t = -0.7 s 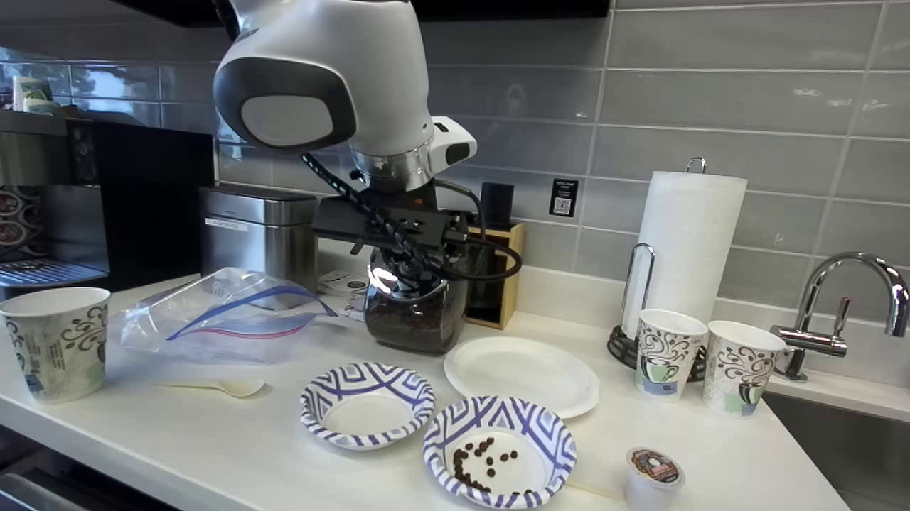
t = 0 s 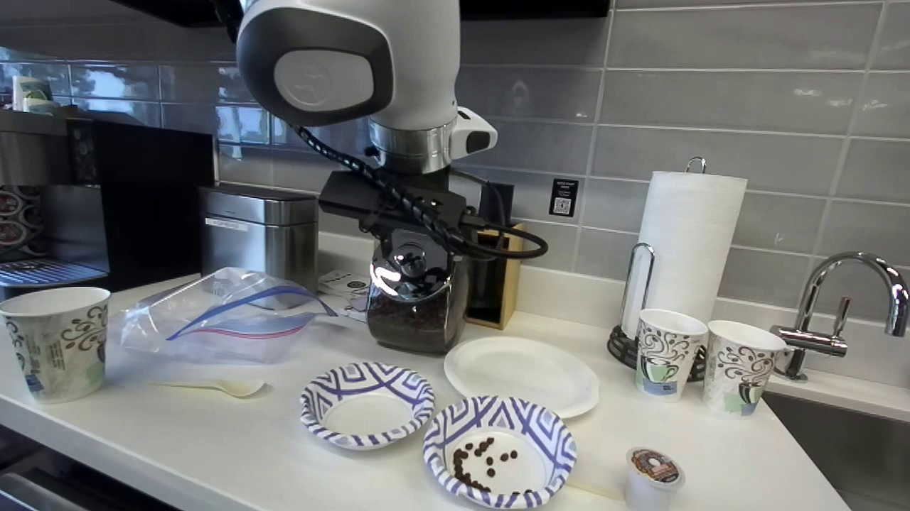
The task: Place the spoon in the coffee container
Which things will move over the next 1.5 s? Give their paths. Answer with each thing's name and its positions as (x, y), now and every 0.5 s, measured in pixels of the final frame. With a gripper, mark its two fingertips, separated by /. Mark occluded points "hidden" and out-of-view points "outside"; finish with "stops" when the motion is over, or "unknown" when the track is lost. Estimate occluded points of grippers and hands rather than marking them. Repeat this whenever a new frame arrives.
gripper: (447, 268)/(389, 255) (441, 260)/(377, 243) (435, 232)/(368, 215) (431, 217)/(361, 202)

